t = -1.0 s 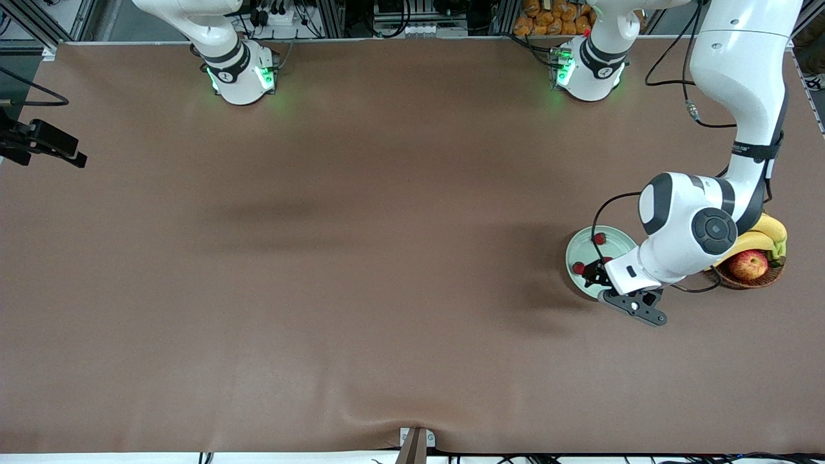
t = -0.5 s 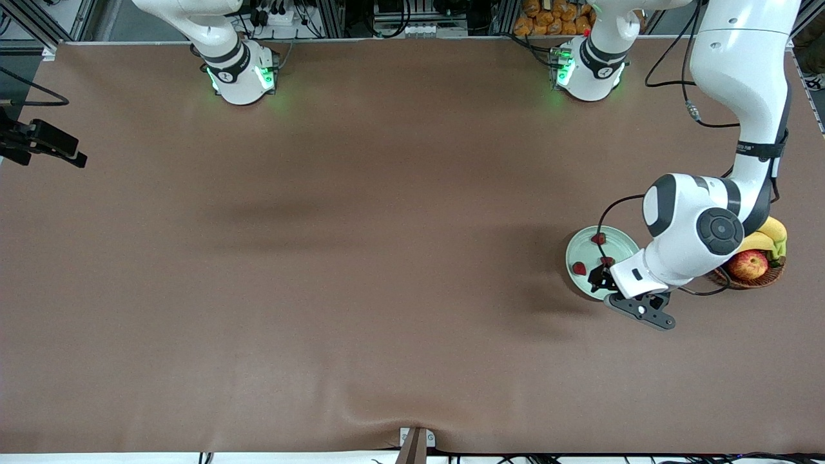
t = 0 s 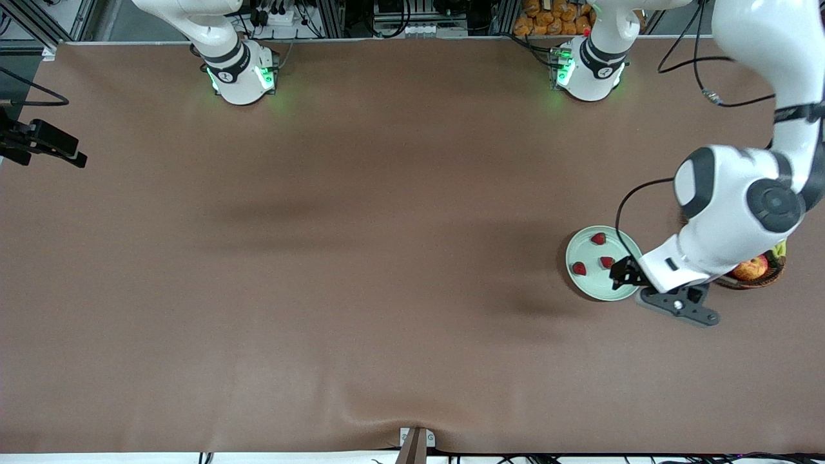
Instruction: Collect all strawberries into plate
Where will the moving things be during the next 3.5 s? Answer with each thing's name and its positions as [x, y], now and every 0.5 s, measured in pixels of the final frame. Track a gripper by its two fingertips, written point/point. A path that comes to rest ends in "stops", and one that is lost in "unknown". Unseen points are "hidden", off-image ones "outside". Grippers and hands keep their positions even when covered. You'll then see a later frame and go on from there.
robot's left gripper: [614, 289]/[657, 304] [641, 242]/[692, 250] [670, 172]/[728, 175] [677, 186]/[732, 186] [687, 191]/[743, 191] [702, 191]/[758, 192] [716, 193]/[772, 191] [715, 192]/[772, 191]

